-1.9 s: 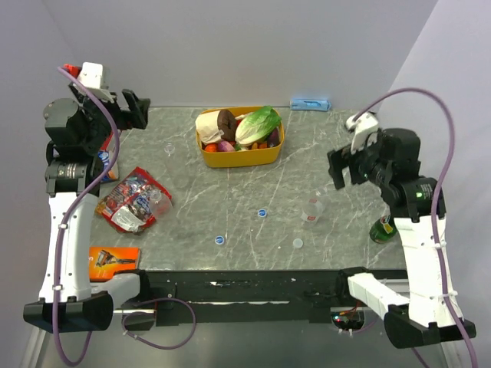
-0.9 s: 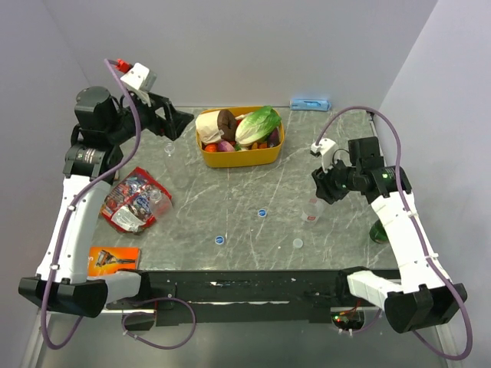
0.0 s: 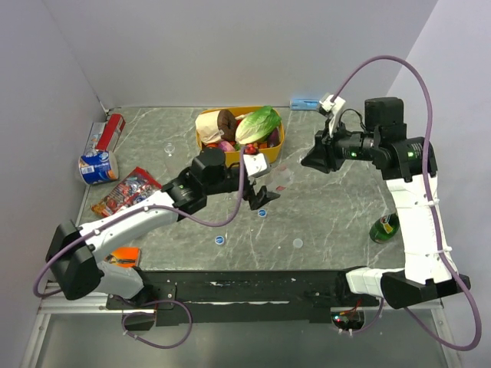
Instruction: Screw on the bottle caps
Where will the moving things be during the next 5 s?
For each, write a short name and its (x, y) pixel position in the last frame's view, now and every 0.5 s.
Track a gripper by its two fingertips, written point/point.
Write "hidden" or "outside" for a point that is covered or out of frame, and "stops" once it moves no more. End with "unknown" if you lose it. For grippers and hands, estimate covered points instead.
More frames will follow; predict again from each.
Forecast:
clear bottle with red label: (284, 176) (279, 174) (275, 173) (269, 167) (259, 157) (257, 155) stops
white bottle cap: (298, 243) (298, 243) (298, 243) (298, 243) (298, 243) hidden hidden hidden hidden hidden (274, 232)
robot's left gripper: (271, 167)/(279, 195) (274, 172)/(283, 198) (278, 178)/(283, 195) (268, 182)/(274, 198) (258, 168)/(266, 184) (258, 169)/(266, 183) (255, 170)/(264, 183) stops
robot's right gripper: (303, 161)/(307, 155) (297, 160)/(301, 153) (293, 164)/(297, 157) (311, 181)/(325, 157) (309, 249)/(306, 230) (302, 253)/(297, 238) (298, 251)/(295, 238) (299, 252)/(295, 241) (299, 250)/(296, 242) (293, 240)/(292, 232) (293, 204)/(303, 195)

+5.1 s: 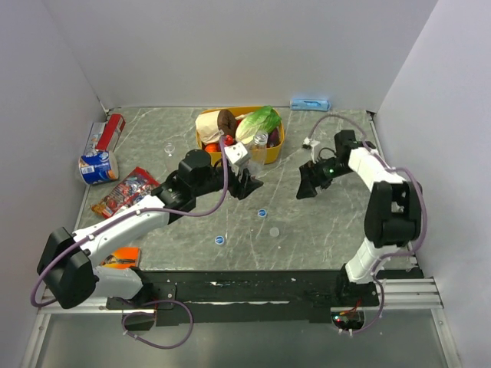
clear bottle with red label: (257, 153) (254, 152) (248, 144) (243, 140) (242, 142) (242, 145) (257, 167) (258, 202) (257, 214) stops
white bottle cap: (274, 232) (268, 237) hidden hidden hidden hidden hidden (292, 202) (283, 202) (276, 197) (276, 193)
robot's left gripper: (254, 170)/(263, 183) (250, 167)/(260, 179) (245, 159)/(255, 171) (242, 158)/(252, 170) (241, 160)/(251, 171) (241, 159)/(251, 171) (250, 168)/(258, 182) (255, 208)/(258, 224) (255, 211)/(258, 227) stops
robot's right gripper: (297, 198)/(307, 188) (282, 235)/(283, 218) (276, 245)/(272, 227) (269, 244)/(265, 230) (270, 244)/(266, 232) (269, 243)/(266, 234) (287, 214)/(288, 204) (298, 202)/(300, 191) (282, 211)/(282, 200) (276, 204)/(275, 192) (277, 197)/(277, 185)

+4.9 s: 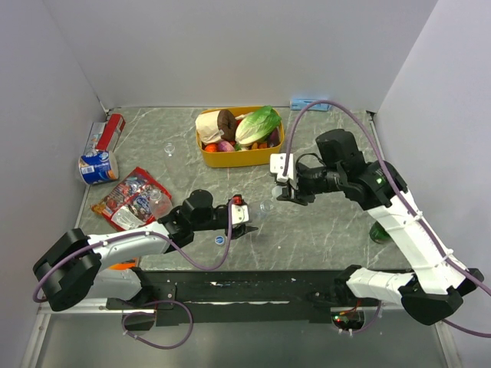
white bottle cap: (277, 191) (274, 198) (268, 204) (266, 207) (266, 206) hidden hidden hidden (267, 194) (269, 200) (269, 202)
robot's right gripper: (277, 197)/(278, 186) (275, 207)/(273, 196) (270, 210)/(267, 198) (270, 212)/(268, 201) (269, 212)/(267, 201) (268, 214)/(266, 202) (266, 212)/(266, 201) (269, 222)/(273, 193) (294, 195)/(293, 171) (282, 213)/(269, 192) (275, 210)/(265, 196)

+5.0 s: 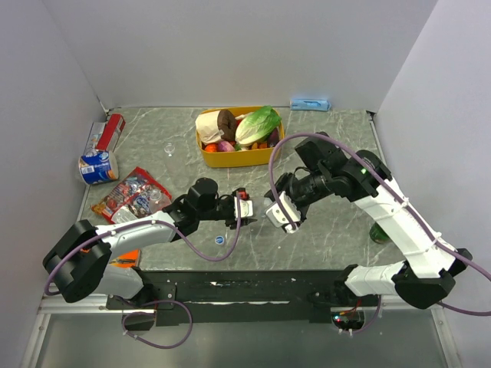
clear bottle with red label: (254, 210) (254, 205) (254, 201) (255, 202) (255, 206) (255, 207) (254, 204) (251, 195) (251, 182) (255, 193) (255, 194)
white bottle cap: (269, 202) hidden (266, 187) (269, 189) hidden hidden hidden hidden hidden (272, 182) (272, 183)
robot's left gripper: (256, 203)/(257, 220) (254, 204)/(256, 220) (248, 205)/(253, 219) (253, 203)/(258, 218) (254, 204)/(257, 220) (255, 204)/(257, 220) (254, 202)/(257, 218) (244, 195)/(251, 209) (248, 185)/(256, 199) (253, 194)/(255, 210) (255, 195)/(256, 211)
robot's right gripper: (275, 210)/(265, 196) (272, 206)/(267, 196) (262, 187)/(264, 182) (269, 173)/(269, 151) (280, 210)/(272, 187) (276, 208)/(269, 191) (269, 200)/(266, 189) (260, 187)/(265, 180) (261, 153)/(268, 147) (280, 190)/(277, 167) (273, 196)/(270, 176)

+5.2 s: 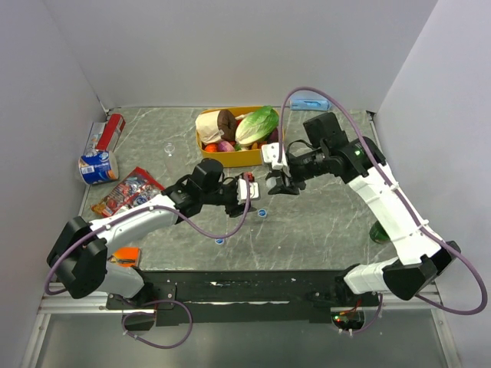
clear bottle with red label: (255, 194) (259, 183) (314, 173) (312, 167) (309, 162) (309, 163) (308, 165) (308, 165) (308, 165) (308, 165) hidden
white bottle cap: (272, 183) (276, 168) hidden hidden hidden hidden hidden hidden (314, 147) hidden hidden
robot's left gripper: (255, 194)/(256, 210) (250, 176)/(261, 200) (237, 131)/(257, 155) (213, 120)/(236, 142) (208, 120)/(232, 142) (208, 123)/(231, 145) (207, 125)/(230, 146) (207, 125)/(230, 146) (168, 118)/(196, 133) (101, 61)/(134, 68) (75, 136)/(111, 132)
robot's right gripper: (268, 192)/(266, 180) (275, 174)/(276, 163) (319, 166)/(324, 157) (317, 153)/(323, 145) (313, 152)/(319, 146) (312, 154)/(317, 148) (310, 155)/(318, 147) (306, 158)/(320, 144) (292, 141)/(307, 122) (221, 189)/(220, 159) (208, 200)/(204, 174)

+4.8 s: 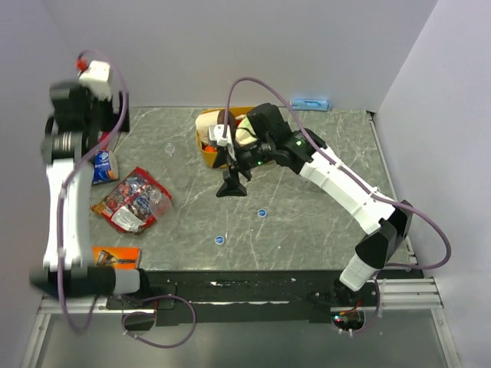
clear unlabeled bottle: (161, 206) (161, 206) (161, 206) (163, 205) (216, 174) (237, 168) (230, 174) (229, 173) (228, 172) (224, 176) (193, 158)
robot's left gripper: (92, 109)/(126, 114) (69, 153)/(104, 142) (68, 154)/(103, 143) (70, 152)/(105, 142) (158, 144)/(182, 158) (218, 171)/(232, 194) (233, 174)/(244, 197) (235, 176)/(243, 196) (235, 176)/(242, 194) (228, 182)/(235, 199) (199, 167)/(211, 180)
robot's right gripper: (216, 195)/(213, 167) (177, 197)/(176, 176) (154, 206)/(155, 186) (151, 198)/(152, 190) (213, 169)/(213, 159) (237, 154)/(237, 144) (228, 156)/(229, 147) (227, 157)/(227, 148) (225, 157)/(226, 148) (257, 130)/(265, 106) (268, 206)/(262, 191)

